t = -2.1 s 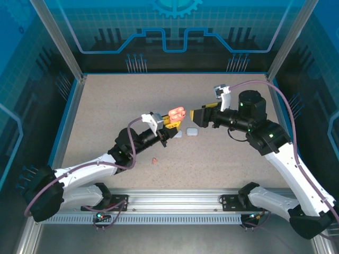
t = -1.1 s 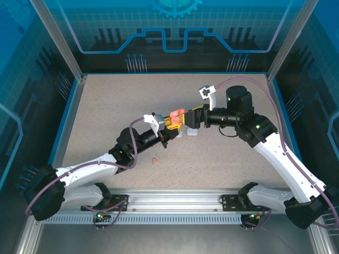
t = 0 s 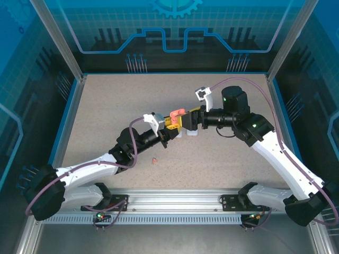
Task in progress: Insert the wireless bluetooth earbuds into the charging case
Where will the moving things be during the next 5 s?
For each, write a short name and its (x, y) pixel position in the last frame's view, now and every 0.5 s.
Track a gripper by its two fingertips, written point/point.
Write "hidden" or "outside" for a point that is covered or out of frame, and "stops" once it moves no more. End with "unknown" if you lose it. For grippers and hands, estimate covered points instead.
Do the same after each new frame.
pink charging case: (178, 116) (178, 116) (179, 117) (179, 117) (179, 117) (179, 117) (179, 117) (164, 113) (146, 109) (130, 108) (126, 108)
pink earbud: hidden hidden hidden hidden hidden hidden hidden hidden (150, 107) (134, 106) (130, 106)
robot's left gripper: (179, 120)/(181, 123) (179, 120)/(181, 123) (179, 120)/(181, 123) (179, 121)/(182, 124) (180, 121)/(182, 124) (180, 121)/(182, 123) (179, 121)/(182, 123) (176, 120)/(178, 123) (145, 111)/(148, 113) (128, 110)/(132, 112) (127, 113)/(130, 114)
robot's right gripper: (178, 119)/(186, 115) (179, 119)/(188, 115) (180, 119)/(190, 114) (181, 120)/(190, 116) (181, 121)/(189, 117) (177, 121)/(185, 116) (175, 119)/(183, 113) (185, 116)/(197, 110) (182, 141)/(195, 139) (153, 163)/(167, 157) (149, 163)/(161, 155)

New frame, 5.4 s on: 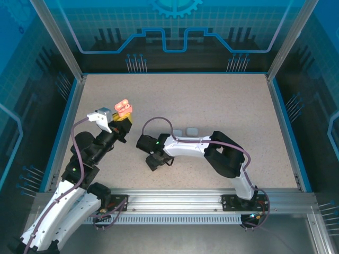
pink charging case: (123, 108) (124, 109) (124, 110) (125, 110) (126, 111) (132, 112) (151, 113) (162, 112) (165, 111) stops
pink earbud: (127, 106) (128, 107) (128, 108) (128, 108) (129, 109) (135, 110) (155, 112) hidden hidden hidden hidden
robot's left gripper: (127, 113)/(130, 114) (127, 113)/(130, 115) (127, 114)/(131, 115) (128, 114)/(131, 115) (128, 115)/(131, 116) (132, 116)/(135, 118) (152, 116)/(154, 117) (166, 117)/(168, 119) (168, 115)/(171, 117) stops
robot's right gripper: (155, 165)/(165, 158) (156, 165)/(167, 158) (150, 159)/(159, 155) (152, 161)/(158, 158) (154, 162)/(158, 160) (159, 153)/(164, 151) (166, 117)/(170, 114) (166, 105)/(171, 103) (162, 107)/(167, 105) (161, 109)/(166, 107) (161, 110)/(168, 107)

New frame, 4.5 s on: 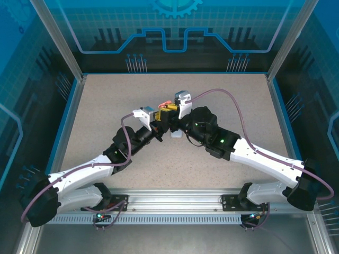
pink charging case: (166, 110) (166, 110) (166, 110) (167, 111) (173, 116) (174, 116) (172, 117) (169, 118) (166, 126) (162, 134) (163, 132)
pink earbud: hidden hidden hidden (165, 113) (171, 117) hidden hidden hidden hidden hidden hidden
robot's left gripper: (168, 113)/(171, 115) (167, 114)/(170, 115) (168, 114)/(171, 116) (169, 115)/(172, 117) (175, 120)/(178, 123) (177, 119)/(179, 122) (177, 121)/(179, 124) (169, 121)/(171, 122) (156, 138)/(158, 137) (162, 138)/(164, 137) (161, 138)/(166, 135)
robot's right gripper: (161, 109)/(166, 107) (161, 110)/(168, 107) (163, 110)/(173, 105) (176, 101)/(193, 94) (174, 113)/(184, 106) (172, 116)/(177, 111) (180, 120)/(185, 114) (193, 120)/(207, 117) (203, 126)/(218, 126) (205, 127)/(220, 126) (208, 127)/(224, 128)

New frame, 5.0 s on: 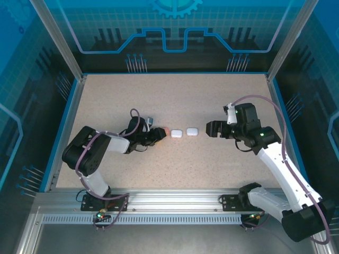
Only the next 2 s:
robot's left gripper: (161, 138)/(166, 135) (148, 132)/(156, 128) (111, 120)/(130, 117) (104, 127)/(123, 126) (112, 121)/(131, 123)
robot's right gripper: (208, 127)/(224, 128) (220, 127)/(239, 128) (229, 134)/(248, 137) (225, 124)/(243, 124) (218, 121)/(235, 118)

